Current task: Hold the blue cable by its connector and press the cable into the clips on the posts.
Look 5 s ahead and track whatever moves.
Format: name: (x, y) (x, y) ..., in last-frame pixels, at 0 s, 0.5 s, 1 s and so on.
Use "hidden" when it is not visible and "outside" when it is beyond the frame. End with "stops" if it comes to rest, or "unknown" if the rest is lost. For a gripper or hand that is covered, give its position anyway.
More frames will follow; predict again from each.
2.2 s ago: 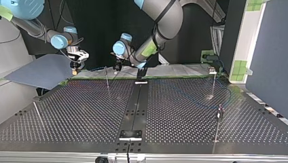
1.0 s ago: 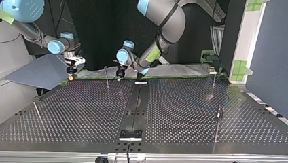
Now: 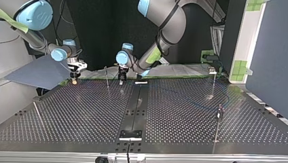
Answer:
blue cable: (166, 89) (166, 88) (166, 87) (166, 79) stops
robot's left gripper: (121, 84) (121, 83) (121, 81) (115, 75) (114, 66) (108, 64) stops

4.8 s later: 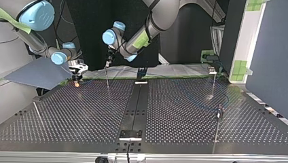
robot's left gripper: (109, 64) (107, 61) (105, 63) (107, 66) (110, 64) (113, 61) (117, 57) (121, 54) (128, 47) (136, 41) (144, 37)

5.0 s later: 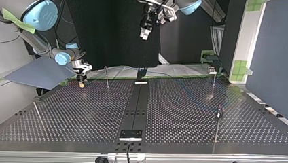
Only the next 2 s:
robot's left gripper: (144, 37) (149, 31) stops

